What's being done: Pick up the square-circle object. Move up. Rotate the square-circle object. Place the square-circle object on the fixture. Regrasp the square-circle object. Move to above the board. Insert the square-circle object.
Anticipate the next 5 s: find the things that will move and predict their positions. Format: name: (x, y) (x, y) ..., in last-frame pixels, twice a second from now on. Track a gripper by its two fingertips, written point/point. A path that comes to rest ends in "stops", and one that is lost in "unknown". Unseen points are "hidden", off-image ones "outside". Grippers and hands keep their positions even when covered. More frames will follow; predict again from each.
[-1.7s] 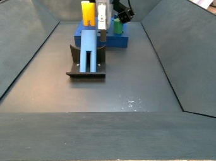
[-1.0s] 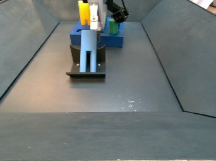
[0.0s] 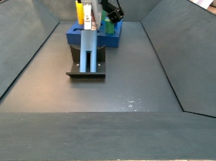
light blue square-circle object: (88, 50) (94, 45) (99, 39) (117, 27) (138, 14) (138, 15) (137, 18) stops
gripper: (93, 41)/(89, 31) (91, 39)/(89, 33) (99, 31)/(99, 25) (117, 14)/(118, 4) (140, 0)/outside (140, 0)/outside outside outside outside outside outside

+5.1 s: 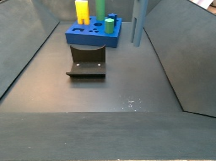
light blue square-circle object: (139, 18) (138, 28) (137, 38) (135, 47) stops
gripper: outside (149, 2)/(135, 2) (145, 24)/(132, 24) (142, 35)/(130, 35) (142, 35)/(130, 35) (149, 35)/(123, 35) (153, 17)/(125, 17) (153, 14)/(127, 16) (150, 13)/(130, 18) (146, 12)/(134, 19) (141, 12)/(139, 20)

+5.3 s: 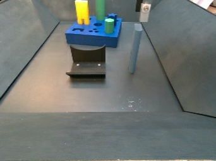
light blue square-circle object: (135, 49) (135, 49) (135, 49) (135, 49) (135, 49) (135, 49) (135, 49) (135, 46) (136, 32) (136, 12) (134, 2)
gripper: (138, 11)/(143, 20) (134, 11)/(148, 20) (130, 12)/(152, 20) (127, 13)/(154, 18) (126, 14)/(155, 17) (126, 16)/(155, 17) (125, 32)/(151, 32) (130, 37)/(142, 37) (129, 19)/(142, 19) outside outside

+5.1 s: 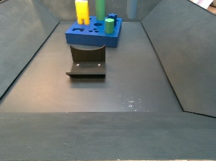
light blue square-circle object: (134, 0) hidden hidden hidden (117, 0) (118, 0) (118, 0) (117, 0) (114, 1) (113, 4) (113, 7)

